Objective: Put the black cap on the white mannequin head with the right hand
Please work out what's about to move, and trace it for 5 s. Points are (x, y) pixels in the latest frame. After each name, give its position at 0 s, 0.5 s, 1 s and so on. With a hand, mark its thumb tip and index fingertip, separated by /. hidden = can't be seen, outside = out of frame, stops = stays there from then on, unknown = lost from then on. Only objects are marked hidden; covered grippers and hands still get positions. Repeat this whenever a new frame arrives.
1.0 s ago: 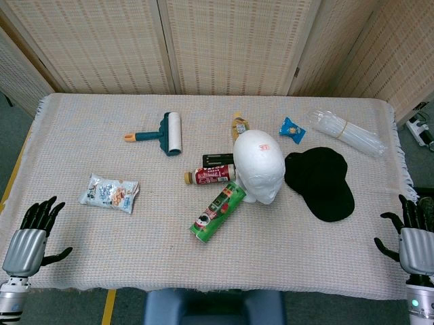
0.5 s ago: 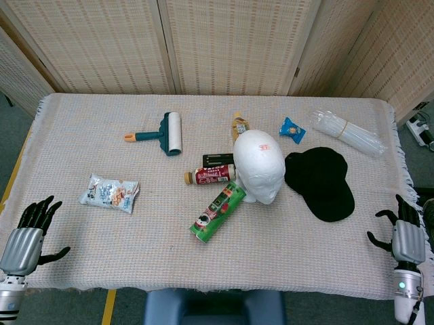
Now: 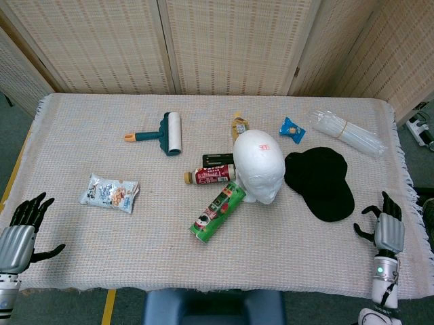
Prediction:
black baseball cap: (320, 181) (320, 181) (318, 179) (314, 173) (315, 165) (330, 161) (356, 161) (343, 132) (298, 110) (273, 125) (262, 148)
left robot hand: (65, 245)/(54, 198) (61, 242)/(49, 196) (57, 240)/(43, 194) (52, 237)/(35, 191) (49, 235)/(31, 191) (48, 235)/(28, 190) (49, 237)/(31, 191) (52, 238)/(35, 192) (54, 237)/(40, 193) (61, 238)/(52, 196) (63, 239)/(55, 197)
right robot hand: (355, 224)/(362, 213) (343, 217)/(353, 205) (339, 214)/(348, 201) (335, 208)/(343, 196) (338, 197)/(345, 189) (348, 184)/(358, 177) (358, 162)/(379, 155) (342, 131)/(364, 119) (295, 119)/(306, 103) (270, 139)/(274, 125) (263, 176)/(261, 162)

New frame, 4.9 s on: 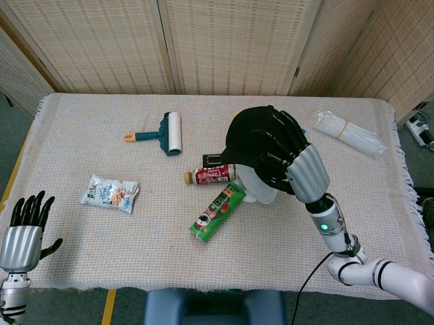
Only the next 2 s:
black baseball cap: (262, 145) (264, 160) (262, 166) stops
right robot hand: (261, 169)/(260, 156) (269, 201)/(269, 185) (274, 204)/(273, 184) (285, 208)/(278, 170) (310, 217)/(298, 175)

